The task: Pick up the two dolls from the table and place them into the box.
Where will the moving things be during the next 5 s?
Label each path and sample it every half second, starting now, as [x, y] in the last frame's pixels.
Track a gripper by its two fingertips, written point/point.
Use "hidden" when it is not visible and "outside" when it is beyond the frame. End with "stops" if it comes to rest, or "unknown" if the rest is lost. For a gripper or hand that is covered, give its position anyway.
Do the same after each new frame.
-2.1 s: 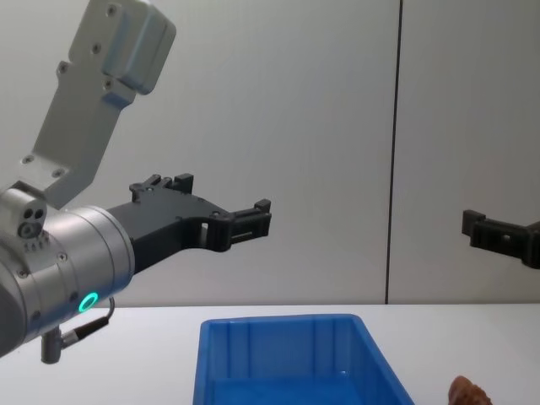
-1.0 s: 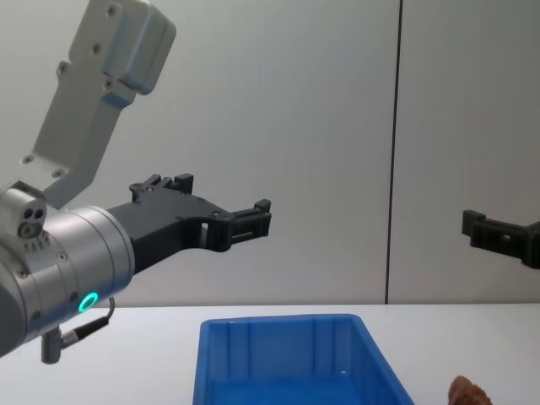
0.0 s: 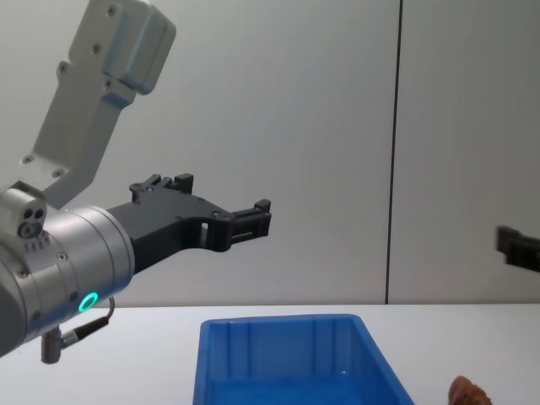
pink toy pig: hidden hidden hidden hidden hidden hidden hidden hidden [537, 312] [497, 270] [420, 264]
robot's right gripper: [499, 247]/outside outside outside outside outside outside outside outside [526, 352]/outside [468, 278]/[495, 278] [390, 270]/[415, 270]

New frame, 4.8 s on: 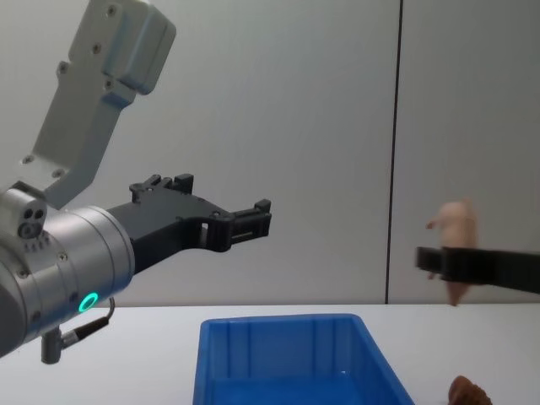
pink toy pig: [456, 251] [365, 283] [256, 397] [258, 401] stops
robot's right gripper: [425, 266]/[450, 266] [335, 301]/[359, 301] [271, 353]/[310, 350] [244, 362]/[312, 355] [292, 297]/[358, 294] [389, 260]/[456, 259] [463, 276]/[537, 274] [484, 343]/outside outside outside outside

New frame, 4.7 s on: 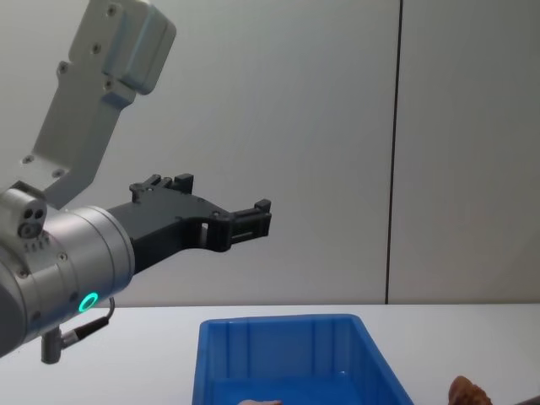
brown toy lion: [469, 396] [469, 396] [469, 396] [468, 395] [467, 394] [458, 361] [422, 294] [365, 290] [329, 355] [307, 401] [300, 399]
robot's right gripper: outside outside outside outside outside [438, 386]/[476, 376] [403, 304]/[440, 295] [340, 289]/[376, 282] [307, 353]/[342, 346] outside/[343, 397] [277, 403]/[343, 389]

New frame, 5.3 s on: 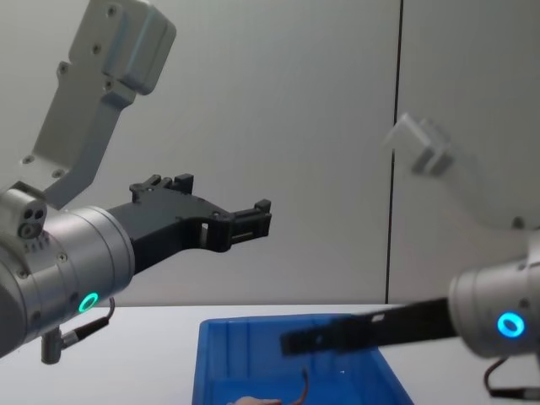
robot's left gripper: [189, 184]/[261, 209] [189, 184]/[261, 209] [189, 184]/[261, 210] [189, 181]/[261, 207] [162, 167]/[233, 194] [114, 216]/[188, 241] [68, 308]/[147, 330] [30, 384]/[111, 403] [36, 400]/outside outside outside
robot's right gripper: [286, 357]/[350, 345] [356, 289]/[420, 285] [441, 272]/[508, 278] [512, 277]/outside outside outside stops

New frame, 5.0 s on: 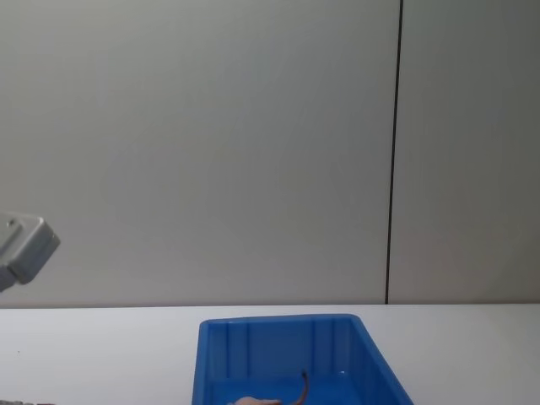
blue rounded toy: hidden hidden hidden hidden [143, 287] [183, 268] [251, 274] [305, 320] hidden hidden hidden
robot's left gripper: outside outside outside [74, 403]/outside [109, 316]/[134, 321] [178, 261]/[195, 263] [252, 275]/[264, 276] [299, 318]/[318, 323] [302, 327]/[348, 340] [275, 284]/[331, 296] [217, 223]/[278, 235]

